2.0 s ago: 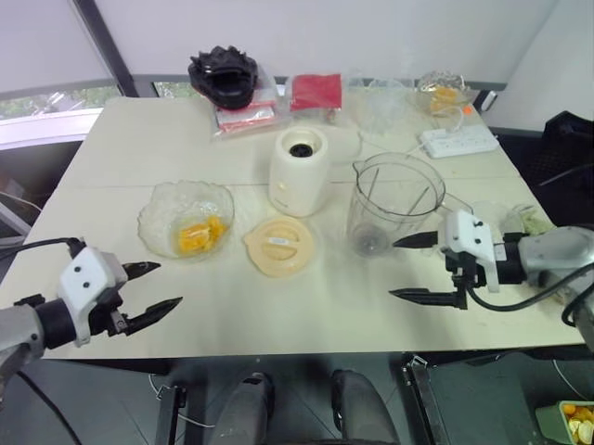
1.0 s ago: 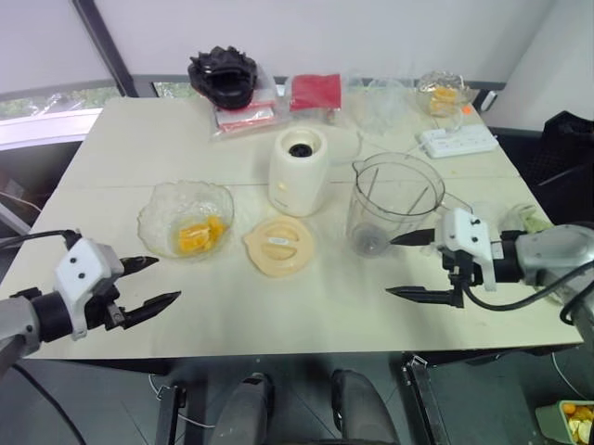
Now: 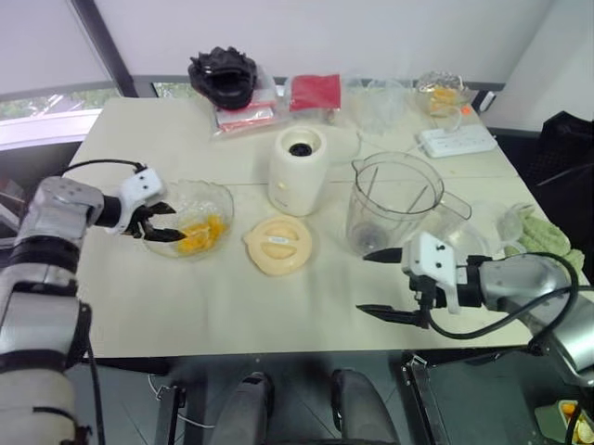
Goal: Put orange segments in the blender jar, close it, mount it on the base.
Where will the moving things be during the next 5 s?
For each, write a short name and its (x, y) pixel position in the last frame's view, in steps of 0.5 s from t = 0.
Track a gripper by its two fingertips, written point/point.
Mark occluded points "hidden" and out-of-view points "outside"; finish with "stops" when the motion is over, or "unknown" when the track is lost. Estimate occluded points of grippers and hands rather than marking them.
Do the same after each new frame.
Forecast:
large orange segment: (194, 237) (194, 237) (192, 235) (195, 233) (199, 232) (200, 231) (200, 230) (200, 228) (204, 229) stops
left gripper: (176, 211)/(187, 236) (194, 225)/(200, 248) (190, 228)/(198, 250) (192, 230)/(197, 244) (192, 233)/(194, 239) (190, 223)/(192, 227) (189, 207)/(191, 210) (189, 191)/(190, 193) (185, 221)/(190, 238) (190, 227)/(196, 246) (198, 227)/(204, 245)

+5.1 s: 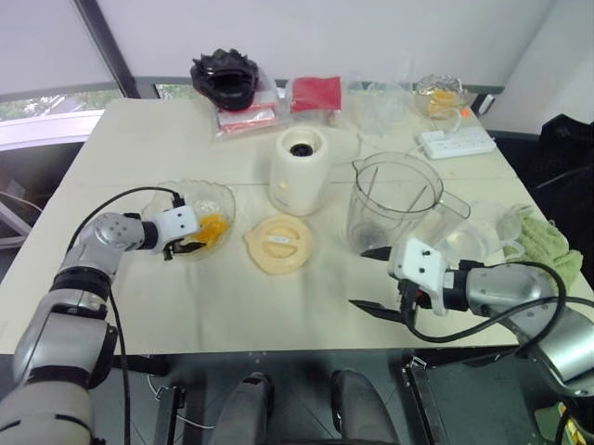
clear glass bowl: (187, 219) (196, 216) (203, 213) (199, 212) (194, 213) stops
large orange segment: (205, 229) (213, 226) (219, 223) (214, 221) (209, 220) (206, 219) (206, 219) (208, 220) (207, 219) (200, 217) (182, 210)
small orange segment: (217, 227) (224, 225) (229, 222) (225, 221) (220, 221) (216, 221) stops
left gripper: (200, 227)/(206, 245) (204, 222)/(209, 238) (214, 220)/(220, 236) (213, 216)/(219, 237) (207, 208)/(215, 237) (202, 203)/(212, 231) (207, 206)/(213, 232) (212, 210)/(216, 231) (209, 216)/(212, 225) (200, 217)/(203, 222) (183, 206)/(185, 210)
right gripper: (359, 255)/(348, 300) (357, 255)/(346, 301) (356, 252)/(344, 298) (354, 249)/(341, 295) (352, 246)/(339, 292) (350, 245)/(338, 290) (349, 246)/(337, 291) (351, 247)/(338, 292) (351, 245)/(338, 291) (351, 244)/(337, 289) (350, 242)/(335, 286)

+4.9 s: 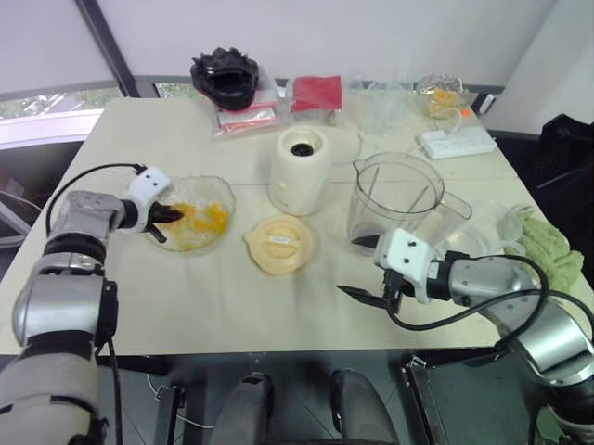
large orange segment: (182, 216) (184, 184) (199, 139) (306, 85) (392, 134) (418, 166) (372, 237) stops
left gripper: (181, 212)/(184, 216) (189, 181)/(190, 184) (206, 134)/(207, 138) (312, 79)/(313, 84) (401, 132)/(402, 136) (428, 164)/(429, 168) (402, 147)/(419, 184) (303, 125)/(324, 159) (247, 172)/(275, 200) (262, 176)/(292, 203) (265, 176)/(295, 203)
right gripper: (351, 242)/(336, 286) (344, 241)/(332, 286) (343, 239)/(330, 284) (344, 240)/(329, 283) (362, 259)/(339, 299) (381, 272)/(352, 309) (381, 275)/(353, 313) (407, 274)/(379, 312) (471, 260)/(432, 290) (512, 250)/(464, 260) (538, 251)/(494, 261)

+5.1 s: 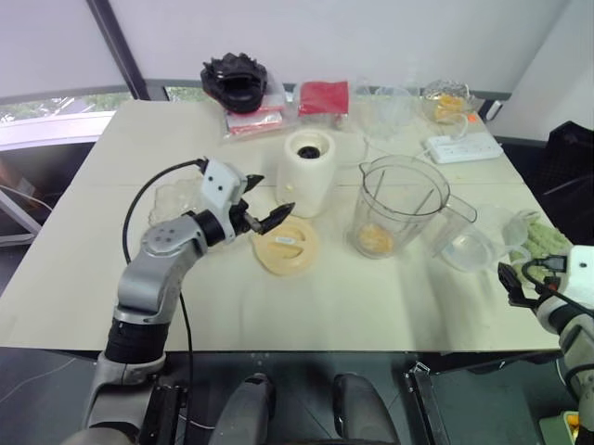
clear plastic measuring cup: (484, 239) (484, 238) (484, 237) (484, 236) (482, 234) (482, 234) (484, 234) (487, 235) (490, 227) (500, 192) (509, 157)
right gripper: (543, 252)/(499, 262) (547, 246)/(508, 256) (550, 239)/(514, 249) (548, 235)/(515, 246) (538, 233)/(509, 247) (535, 231)/(509, 246) (524, 236)/(512, 246) (520, 242)/(516, 245) (522, 234)/(519, 238) (536, 199)/(532, 203) (550, 163)/(546, 168)

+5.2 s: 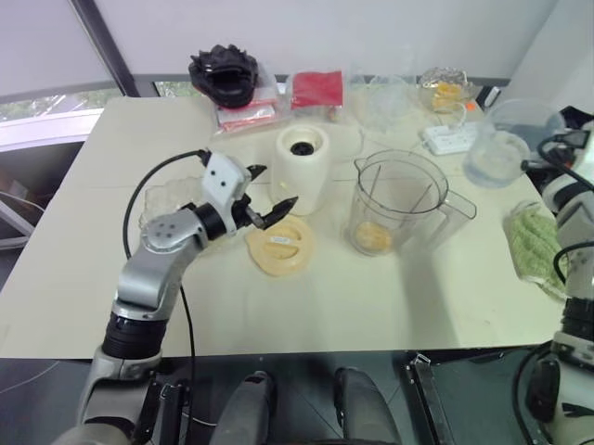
clear plastic measuring cup: (513, 143) (488, 146) (478, 145) (474, 145) (471, 146) (470, 147) (468, 148) (466, 148) (473, 151) (492, 177) (500, 199)
right gripper: (555, 149)/(551, 154) (529, 150)/(525, 154) (518, 149)/(515, 154) (514, 148)/(511, 152) (512, 147)/(509, 152) (511, 148)/(509, 153) (509, 148)/(506, 152) (506, 146)/(504, 151) (513, 154)/(509, 158) (527, 182)/(523, 186) (532, 204)/(528, 208)

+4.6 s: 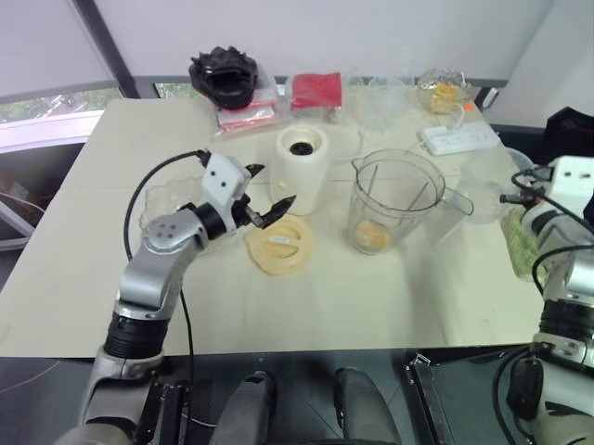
clear plastic measuring cup: (497, 184) (500, 203) (498, 208) (496, 213) stops
left gripper: (265, 165)/(296, 196) (262, 171)/(293, 200) (261, 171)/(293, 201) (261, 171)/(293, 201) (261, 172)/(292, 202) (265, 177)/(292, 208) (265, 188)/(281, 223) (269, 208)/(272, 228) (281, 223)/(282, 238) (285, 230)/(285, 245) (287, 234)/(286, 249)
right gripper: (530, 188)/(526, 193) (533, 208)/(529, 212) (538, 216)/(524, 224) (543, 224)/(519, 235) (549, 229)/(512, 242) (535, 230)/(500, 242) (479, 226)/(452, 246) (433, 236)/(408, 262) (435, 247)/(407, 270) (443, 247)/(413, 269) (450, 243)/(419, 266)

